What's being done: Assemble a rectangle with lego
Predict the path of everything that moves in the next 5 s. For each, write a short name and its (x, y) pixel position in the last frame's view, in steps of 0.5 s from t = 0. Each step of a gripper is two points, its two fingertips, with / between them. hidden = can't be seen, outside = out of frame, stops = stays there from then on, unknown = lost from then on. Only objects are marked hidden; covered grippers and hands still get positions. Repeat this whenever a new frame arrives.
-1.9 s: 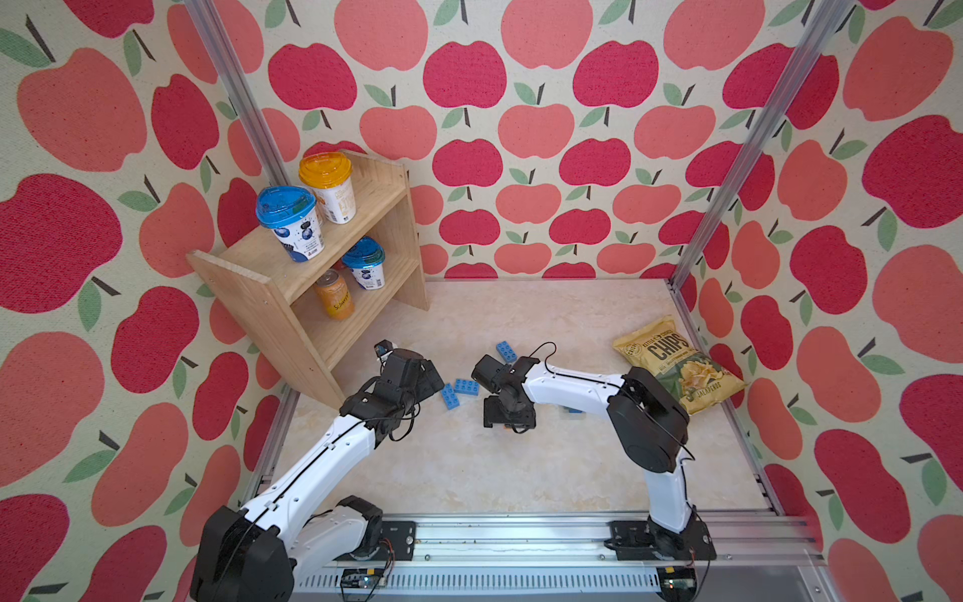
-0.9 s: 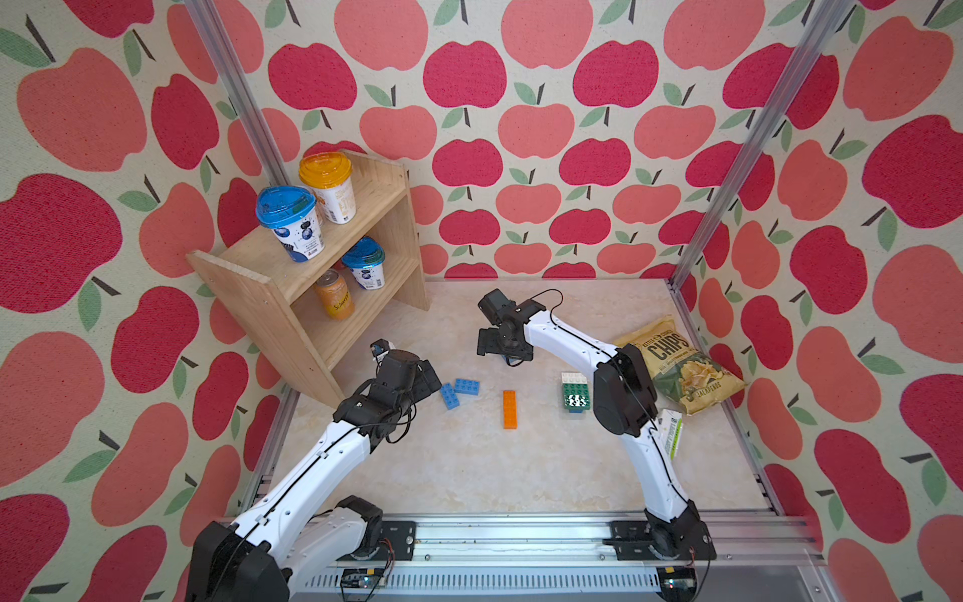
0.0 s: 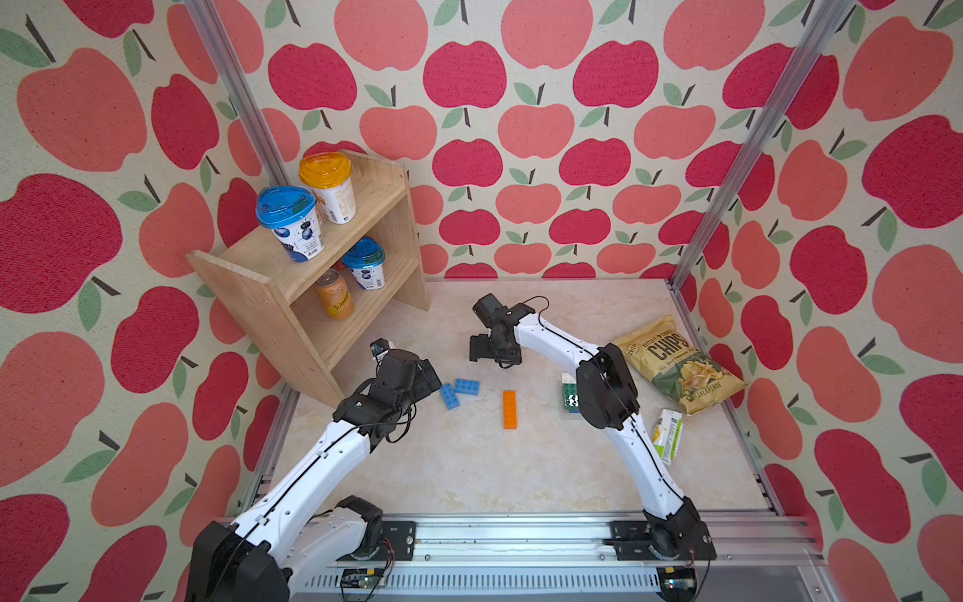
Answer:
robot's right gripper: (474, 358)/(505, 360) (491, 357)/(524, 359) (501, 350)/(531, 353) (503, 350)/(527, 352) (498, 346)/(523, 347) (501, 347)/(522, 347) (496, 351)/(517, 350) (487, 363)/(510, 362) (497, 396)/(522, 396) (494, 407)/(519, 407) (498, 405)/(523, 406)

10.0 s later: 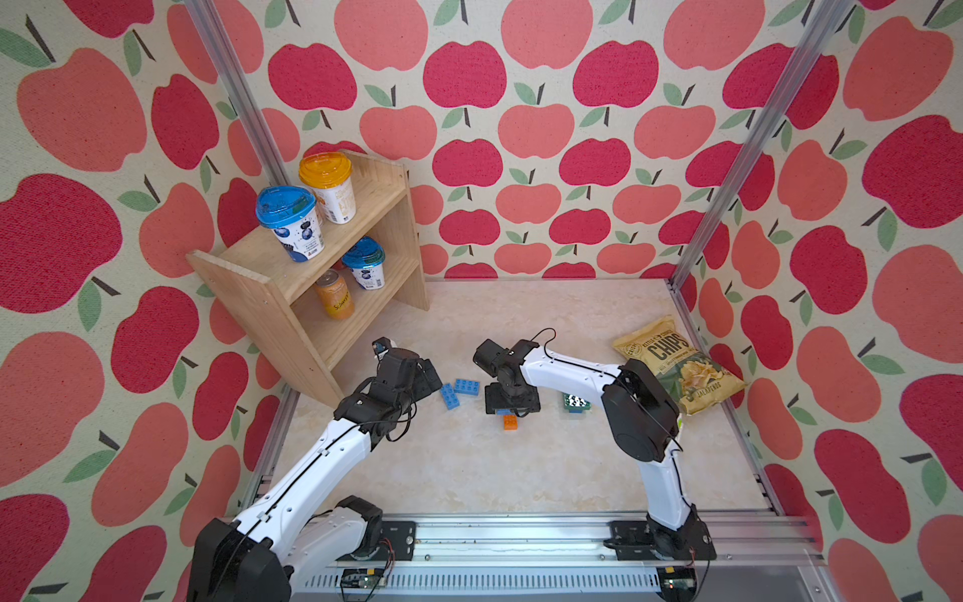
robot's right gripper: (494, 411)/(525, 410) (484, 395)/(521, 391) (473, 387)/(504, 370) (470, 394)/(499, 375) (480, 377)/(510, 365) (458, 387)/(486, 367) (457, 387)/(484, 368) (460, 379)/(484, 364) (461, 379)/(485, 368) (464, 379)/(484, 370) (469, 370)/(491, 363)

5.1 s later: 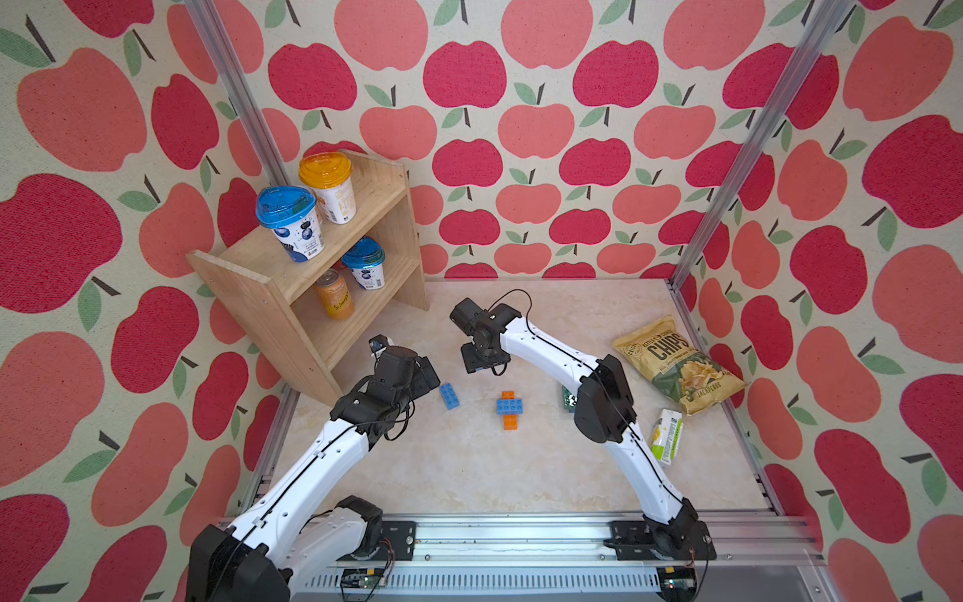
robot's right gripper: (471, 366)/(494, 360) (496, 400)/(522, 397) (501, 420)/(527, 419) stops

